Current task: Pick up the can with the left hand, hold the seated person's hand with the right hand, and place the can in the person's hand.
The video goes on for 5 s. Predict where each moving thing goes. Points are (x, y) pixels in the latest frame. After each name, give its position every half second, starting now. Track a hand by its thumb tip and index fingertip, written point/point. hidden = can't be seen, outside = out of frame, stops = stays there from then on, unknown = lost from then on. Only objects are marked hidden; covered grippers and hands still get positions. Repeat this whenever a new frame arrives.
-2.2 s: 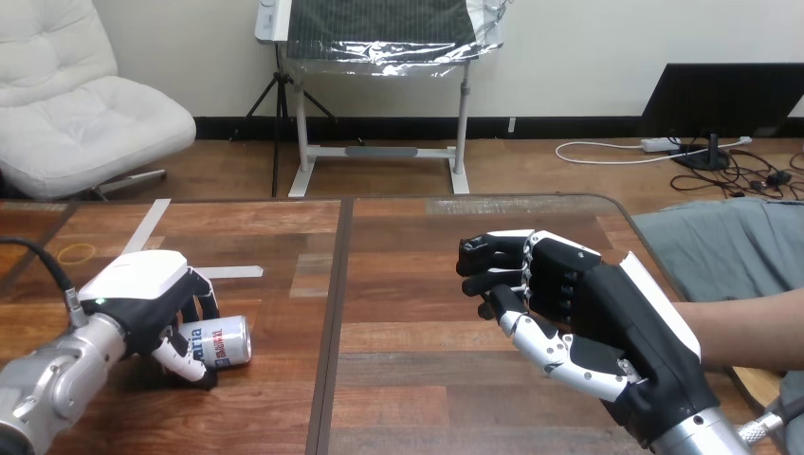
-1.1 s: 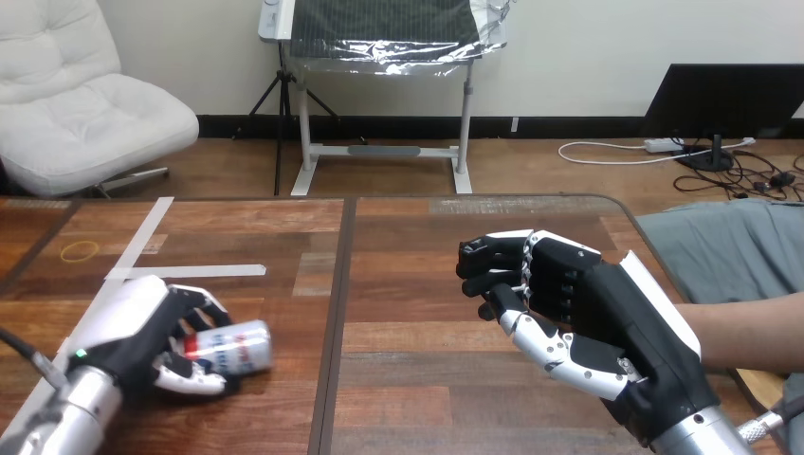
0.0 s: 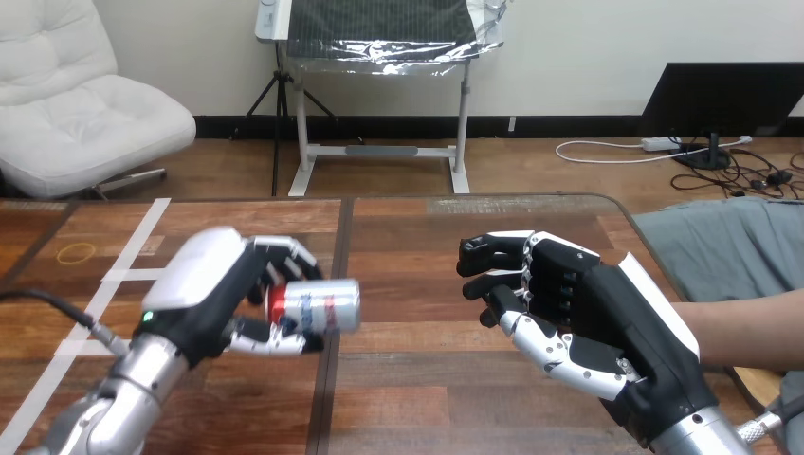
silver and red beverage can: (313, 305) (313, 294) (309, 305) (317, 304) (326, 302) (334, 300) (340, 298) (344, 297) stops
left robot hand: (319, 343)/(319, 282) (320, 331)/(324, 270) (315, 342)/(319, 282) (323, 340)/(328, 280) (331, 339)/(337, 278) (339, 337)/(345, 277) (345, 335)/(351, 274) (348, 334)/(356, 273) stops
right robot hand: (492, 293)/(461, 269) (492, 293)/(461, 266) (495, 292)/(464, 261) (519, 301)/(505, 239) (544, 311)/(546, 216) (568, 321)/(587, 194) (600, 329)/(608, 205) (642, 339)/(638, 222) (680, 359)/(675, 245) (704, 375)/(696, 271) (716, 380)/(701, 279)

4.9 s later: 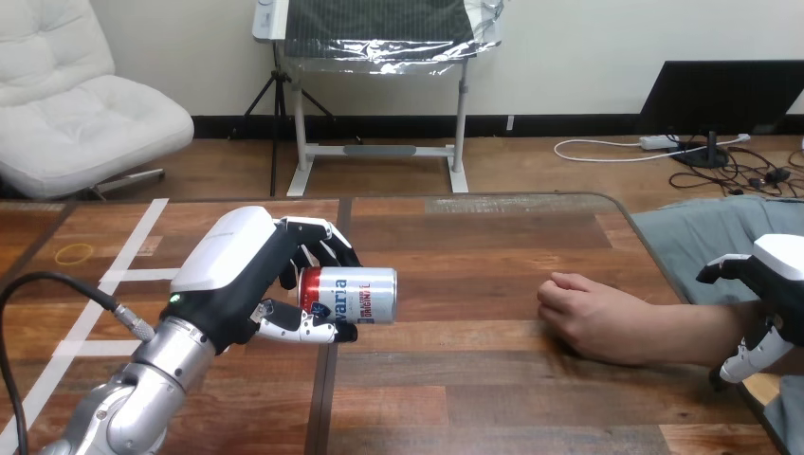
right robot hand: (715, 380)/(701, 278) (720, 382)/(700, 284) (721, 385)/(698, 291) (723, 388)/(696, 298) (723, 390)/(696, 302) stops

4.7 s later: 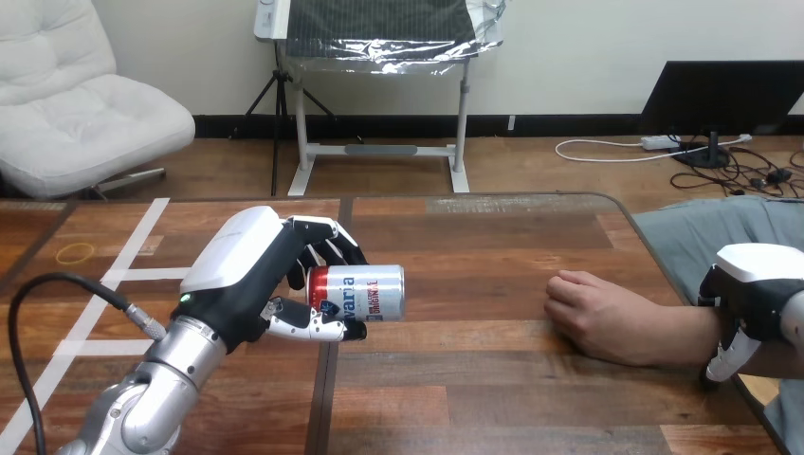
silver and red beverage can: (357, 293) (361, 291) (369, 287) (384, 278) (403, 271) (427, 261) (446, 246) (461, 241) (476, 249) (486, 254) (482, 255)
left robot hand: (363, 331)/(367, 268) (368, 329)/(371, 266) (378, 324)/(379, 261) (393, 315)/(392, 253) (410, 308)/(410, 245) (430, 299)/(433, 236) (446, 285)/(450, 221) (461, 279)/(465, 215) (475, 287)/(482, 222) (484, 292)/(490, 226) (481, 292)/(487, 227)
right robot hand: (707, 381)/(701, 307) (705, 380)/(699, 306) (703, 378)/(697, 305) (703, 376)/(696, 303) (703, 371)/(697, 298) (697, 355)/(691, 280) (687, 338)/(680, 261) (676, 325)/(669, 247) (666, 312)/(660, 231) (660, 299)/(649, 221) (657, 297)/(646, 217)
human hand: (560, 273)/(555, 289) (558, 273)/(553, 289) (554, 273)/(550, 288) (553, 258)/(518, 288) (554, 255)/(496, 328) (554, 244)/(488, 328) (549, 227)/(472, 315) (538, 217)/(461, 300) (506, 214)/(457, 294) (494, 231)/(472, 297) (487, 234)/(470, 297)

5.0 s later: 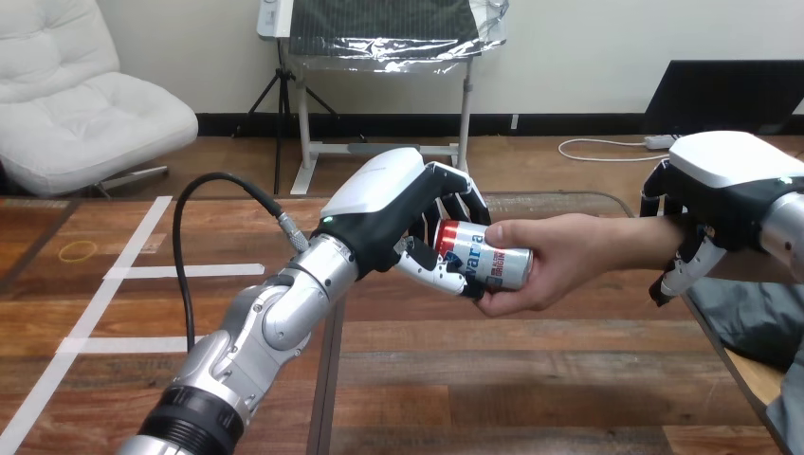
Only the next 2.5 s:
silver and red beverage can: (482, 255) (486, 261) (492, 266) (491, 277) (485, 268) (484, 267)
left robot hand: (481, 292)/(487, 227) (484, 299)/(491, 234) (490, 305)/(498, 239) (494, 317)/(507, 249) (486, 327)/(530, 234) (420, 317)/(458, 222)
right robot hand: (657, 297)/(646, 217) (658, 302)/(647, 222) (666, 307)/(651, 226) (672, 317)/(641, 239) (681, 309)/(638, 209) (706, 302)/(665, 194)
human hand: (487, 234)/(470, 297) (490, 241)/(472, 302) (496, 245)/(480, 305) (494, 258)/(480, 314) (491, 249)/(461, 294) (493, 250)/(457, 290)

